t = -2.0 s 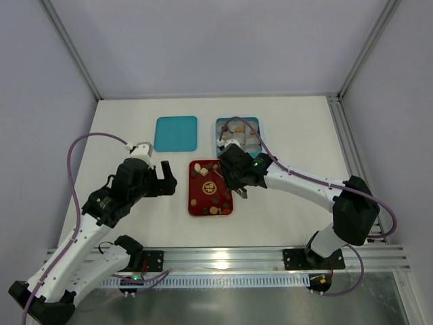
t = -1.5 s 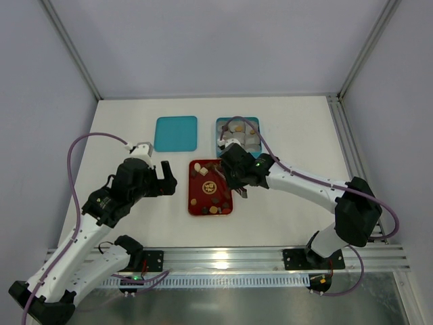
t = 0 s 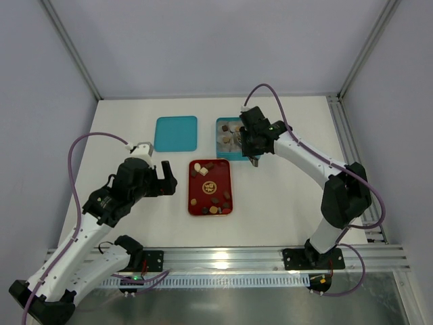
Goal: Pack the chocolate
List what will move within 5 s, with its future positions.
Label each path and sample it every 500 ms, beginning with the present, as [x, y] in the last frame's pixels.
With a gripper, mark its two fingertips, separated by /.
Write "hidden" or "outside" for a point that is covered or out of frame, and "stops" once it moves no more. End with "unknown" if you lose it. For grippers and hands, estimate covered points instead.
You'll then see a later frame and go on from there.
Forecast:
metal tongs: [246, 150] [243, 152] [240, 155] [223, 179] [219, 184] stops
robot's right gripper: [245, 154]/[250, 153] [243, 153]/[252, 152] [234, 156]/[244, 155] [220, 183]/[228, 180] [218, 187]/[225, 184] [217, 188]/[225, 185] [217, 188]/[225, 185] [216, 186]/[224, 183] [214, 186]/[222, 183] stops

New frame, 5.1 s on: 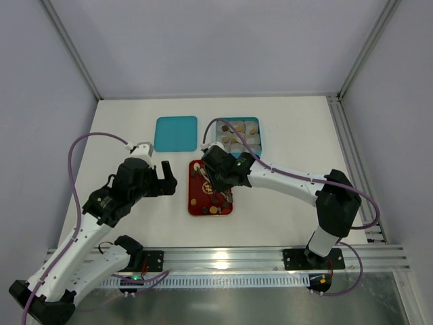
metal tongs: [216, 185] [219, 181] [228, 170] [256, 148] [258, 148] [260, 150] [260, 149] [259, 147] [231, 174] [238, 197] [240, 204]
white square chocolate: [202, 171] [203, 168] [213, 155] [246, 133] [251, 135] [253, 138] hidden hidden [254, 138] stops
robot's right gripper: [215, 188]/[220, 186] [217, 184]/[222, 182] [227, 172]/[233, 170] [254, 151]/[260, 150] [257, 151]/[263, 151] [257, 153]/[265, 153] [256, 153]/[266, 153] [256, 150]/[267, 150] [228, 178]/[236, 176] [234, 200]/[242, 197] [238, 208]/[246, 205]

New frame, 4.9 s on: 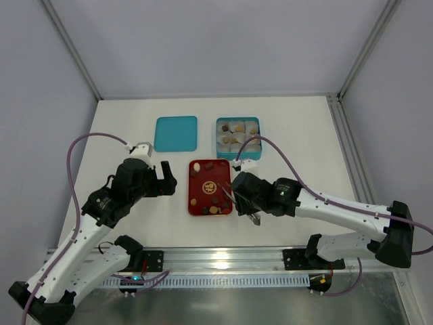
metal tongs: [240, 203] [242, 208] [242, 211] [243, 211] [244, 181] [240, 156] [235, 153] [235, 155] stops
dark brown chocolate: [227, 195] [227, 195] [227, 195] hidden [230, 139] [226, 140] [221, 142] [221, 145] stops
robot's right gripper: [237, 206]/[246, 204] [238, 210]/[247, 208] [239, 214]/[247, 211] [240, 215]/[246, 213] [237, 188]/[243, 186] [237, 151]/[242, 151] [233, 155]/[238, 154] [234, 160]/[239, 159] stops

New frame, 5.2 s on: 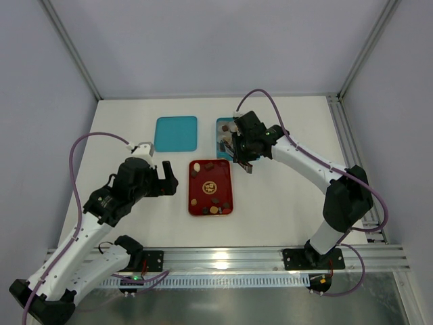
metal tongs: [236, 158] [236, 157] [236, 156] [237, 155] [236, 155] [240, 152] [274, 136] [300, 130] [298, 136] [295, 145] [295, 146]
robot's right gripper: [235, 161]/[240, 160] [235, 160]/[240, 160] [235, 160]/[240, 159] [235, 159]/[241, 158] [235, 160]/[242, 159] [237, 155]/[244, 155] [267, 134]/[274, 135] [298, 132]/[306, 135] [294, 140]/[303, 142] [288, 151]/[300, 154] [286, 153]/[301, 158]

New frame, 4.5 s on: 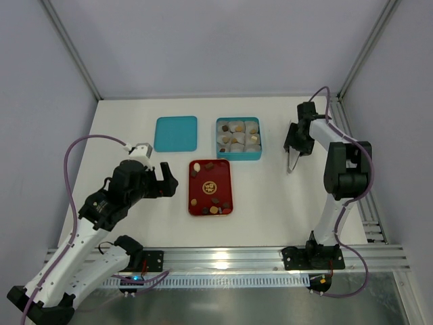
robot's left gripper: [153, 182]/[177, 182] [153, 182]/[177, 182] [153, 182]/[177, 182] [149, 173]/[175, 171] [148, 144]/[169, 136] [150, 142]/[166, 136] [149, 139]/[161, 133] [156, 136]/[158, 135] [160, 138]/[161, 138] [154, 143]/[155, 143] [155, 144]/[156, 144]
robot's right gripper: [288, 151]/[300, 155] [286, 153]/[301, 158] [284, 154]/[302, 160] [285, 139]/[306, 147] [248, 133]/[266, 137] [233, 139]/[251, 141] [209, 128]/[225, 128] [192, 130]/[208, 130] [189, 131]/[205, 132] stops

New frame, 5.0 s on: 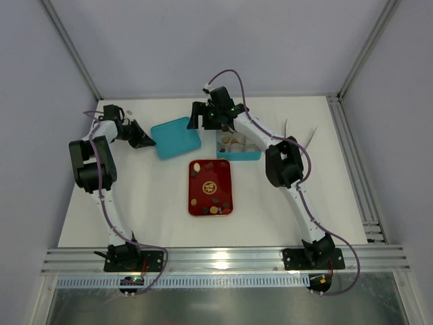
teal box lid: [175, 137] [177, 135] [177, 133] [178, 130] [179, 127] [186, 119] [209, 115] [221, 116] stops
robot's left gripper: [155, 144]/[156, 144] [156, 142]/[156, 142] [156, 140]/[157, 140] [156, 139]/[157, 139] [159, 139]/[160, 137] [150, 130]/[160, 123] [181, 120]/[199, 125] [209, 136]/[224, 150] [215, 129]/[226, 145] [217, 122]/[226, 135] [218, 125]/[219, 127]
robot's right gripper: [188, 129]/[203, 129] [186, 129]/[201, 131] [184, 132]/[198, 135] [182, 129]/[186, 132] [186, 127]/[187, 128] [194, 118]/[194, 118] [220, 116]/[221, 117] [230, 117]/[231, 118] stops

